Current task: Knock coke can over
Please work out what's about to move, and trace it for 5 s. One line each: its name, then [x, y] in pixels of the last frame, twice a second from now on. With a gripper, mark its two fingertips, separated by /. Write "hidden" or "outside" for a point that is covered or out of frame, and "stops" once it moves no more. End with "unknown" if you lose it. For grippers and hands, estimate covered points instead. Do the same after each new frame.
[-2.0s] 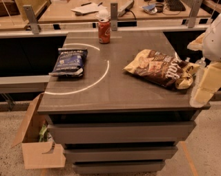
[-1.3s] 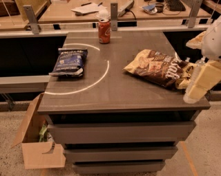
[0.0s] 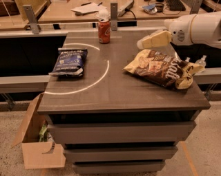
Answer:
robot gripper: [138, 45]/[165, 22] [135, 48]/[163, 23] [130, 49]/[158, 24] [123, 49]/[151, 26] [116, 48]/[143, 28] [109, 45]/[136, 26] [103, 41]/[129, 23] [99, 39]/[125, 23] [93, 36]/[118, 23] [92, 34]/[108, 25] [93, 32]/[102, 27]

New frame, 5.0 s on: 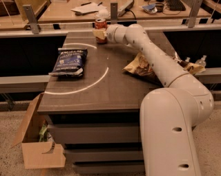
red coke can: [101, 31] [103, 28] [110, 25] [117, 32] [118, 35] [116, 40] [116, 43] [115, 46] [115, 49] [111, 54] [108, 60]
robot gripper: [93, 32]/[102, 27] [96, 30]/[104, 25] [103, 29]/[110, 21] [112, 40]/[115, 27] [113, 43]/[114, 29] [115, 49]/[112, 34] [116, 54]/[111, 37] [117, 57]/[109, 39] [118, 60]/[107, 42] [114, 65]/[103, 48] [112, 70]/[100, 54]

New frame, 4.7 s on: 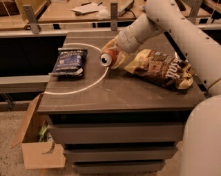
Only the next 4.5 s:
red coke can: [110, 57] [108, 62] [107, 63] [101, 61] [94, 60] stops
robot gripper: [113, 68]/[101, 51] [112, 71]/[99, 56] [112, 72]/[97, 57] [113, 73]/[94, 51] [116, 74]/[92, 45] [118, 74]/[92, 44] [119, 75]/[92, 44] stops

